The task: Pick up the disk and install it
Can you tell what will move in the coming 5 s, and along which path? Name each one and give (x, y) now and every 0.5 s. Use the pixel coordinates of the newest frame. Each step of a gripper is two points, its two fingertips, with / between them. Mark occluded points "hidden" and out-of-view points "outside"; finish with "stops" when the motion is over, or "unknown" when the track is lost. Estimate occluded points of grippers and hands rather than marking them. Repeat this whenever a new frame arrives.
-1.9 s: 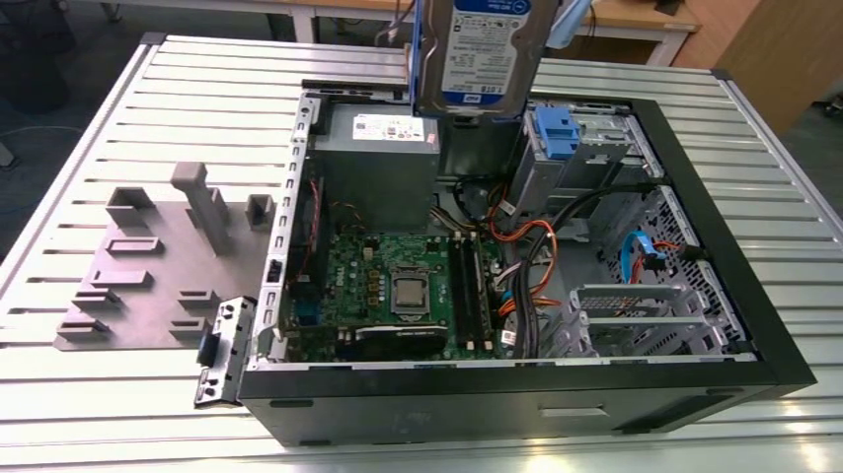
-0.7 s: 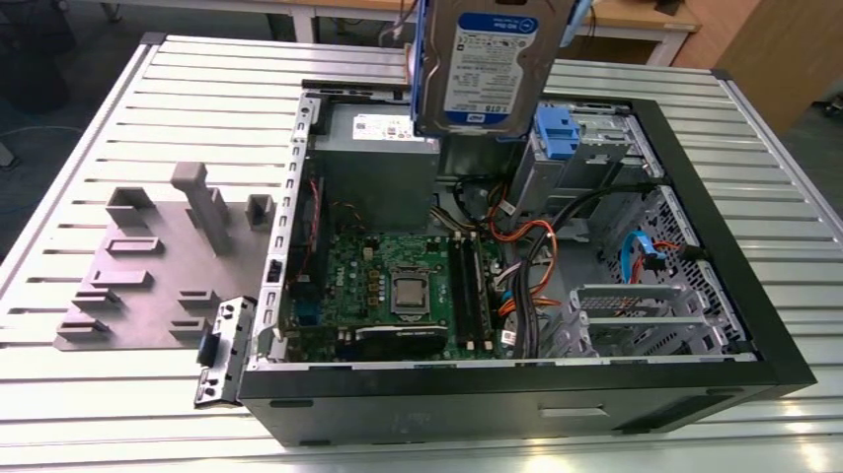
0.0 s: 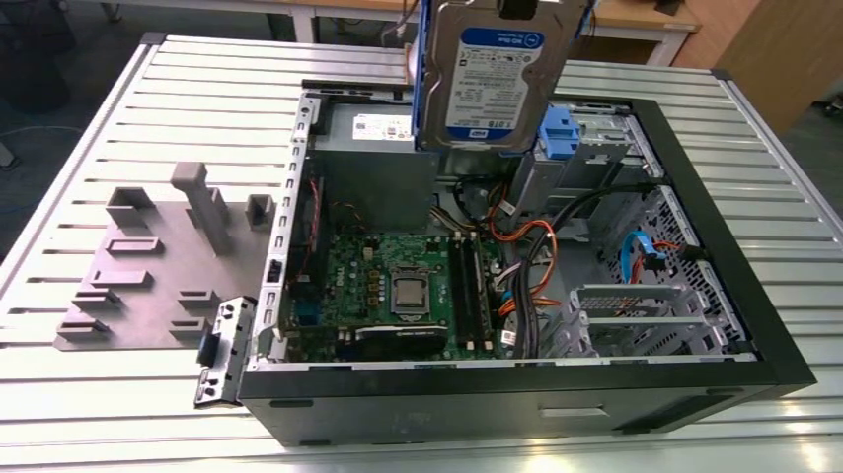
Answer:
hard drive in blue caddy: (495, 66) (500, 76) (503, 85) (507, 95) (512, 104) (516, 115) (520, 126) (523, 137) (529, 151) (532, 161) (533, 161)
gripper: outside/(512, 16) (510, 7)/(515, 27) (513, 17)/(519, 38) (517, 27)/(523, 49) (520, 37)/(527, 60) (523, 44)/(530, 68) (527, 55)/(534, 80) (532, 69)/(540, 96) (538, 86)/(547, 115) (541, 96)/(551, 127) (542, 96)/(551, 127)

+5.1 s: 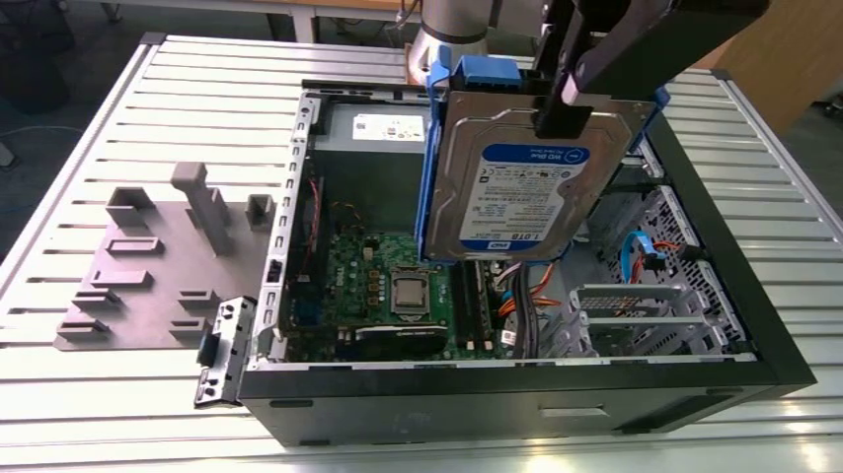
hard drive in blue caddy: (533, 162) (539, 162) (544, 162) (562, 163) (584, 164) (608, 165) (634, 165) (661, 167) (688, 169) (707, 175) (712, 184)
gripper: (542, 96)/(551, 127) (543, 96)/(553, 127) (554, 97)/(564, 128) (573, 97)/(584, 128) (598, 98)/(611, 129) (628, 99)/(642, 130) (658, 100)/(674, 131) (690, 102)/(709, 132) (724, 103)/(744, 133) (758, 105)/(781, 135) (772, 114)/(795, 143)

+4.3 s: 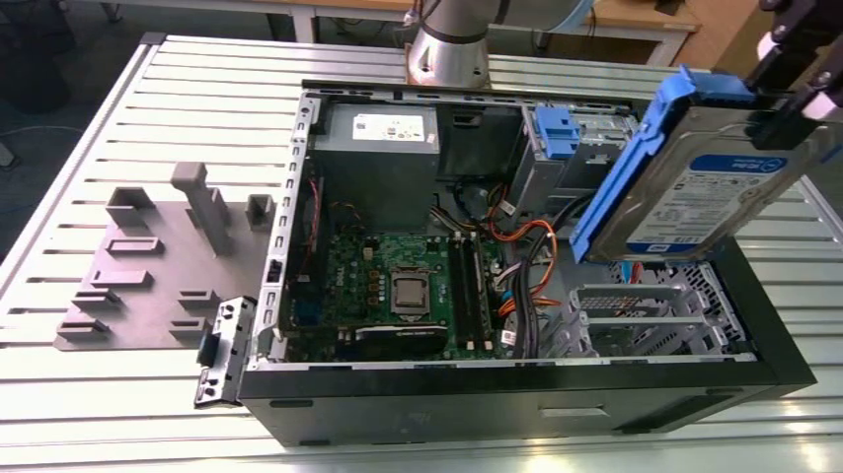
hard drive in blue caddy: (705, 171) (710, 180) (715, 190) (718, 200) (715, 214) (711, 223) (707, 228) (704, 228) (699, 233) (694, 238) (692, 241)
gripper: (745, 104)/(766, 134) (772, 109)/(794, 138) (769, 121)/(791, 151) (764, 137)/(786, 166) (763, 156)/(784, 187) (758, 172)/(779, 203) (757, 174)/(778, 205) (754, 172)/(773, 204) (747, 180)/(766, 211) (743, 186)/(761, 217) (740, 192)/(758, 223)

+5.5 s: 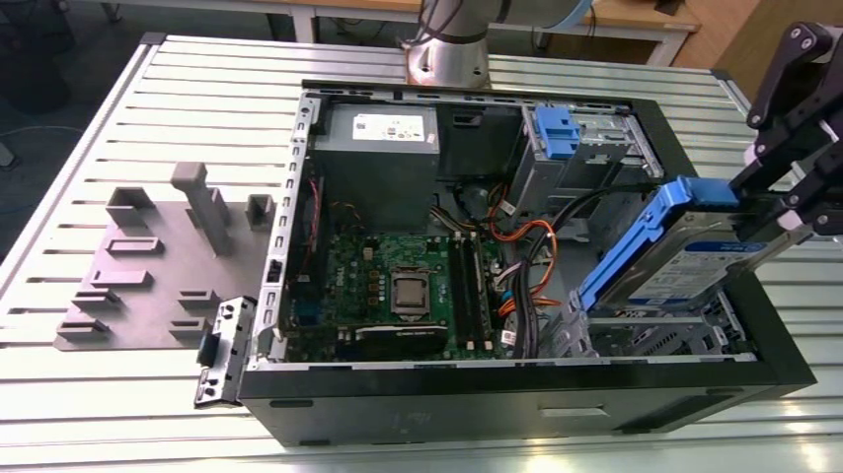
hard drive in blue caddy: (689, 244) (684, 251) (679, 258) (674, 264) (669, 271) (664, 276) (660, 282) (657, 287) (655, 289) stops
gripper: (736, 197)/(753, 228) (730, 205)/(746, 236) (722, 215)/(738, 245) (715, 224)/(730, 255) (709, 234)/(723, 264) (702, 243)/(716, 273) (697, 252)/(710, 281) (691, 260)/(703, 289) (687, 264)/(699, 293) (682, 268)/(694, 297) (682, 268)/(694, 298)

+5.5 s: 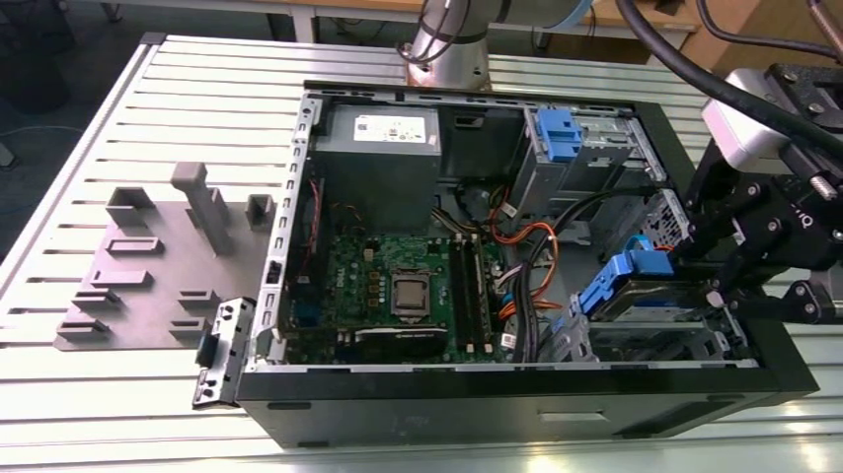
hard drive in blue caddy: (651, 293) (644, 301) (637, 309) (630, 316) stops
gripper: (681, 264)/(696, 302) (679, 256)/(701, 309) (675, 259)/(696, 311) (666, 262)/(688, 313) (658, 259)/(680, 309) (656, 257)/(677, 307) (656, 257)/(677, 306) (656, 255)/(678, 304) (658, 254)/(680, 303) stops

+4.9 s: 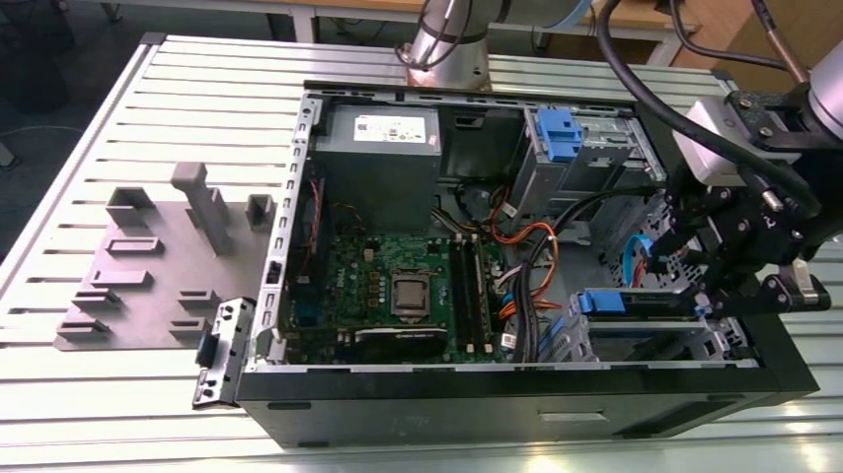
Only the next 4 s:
gripper: (665, 253)/(686, 301) (662, 254)/(683, 301) (661, 254)/(682, 302) (657, 255)/(678, 302) (655, 256)/(675, 303) (654, 257)/(674, 304) (654, 257)/(674, 304) (656, 264)/(670, 297) (659, 275)/(664, 287)

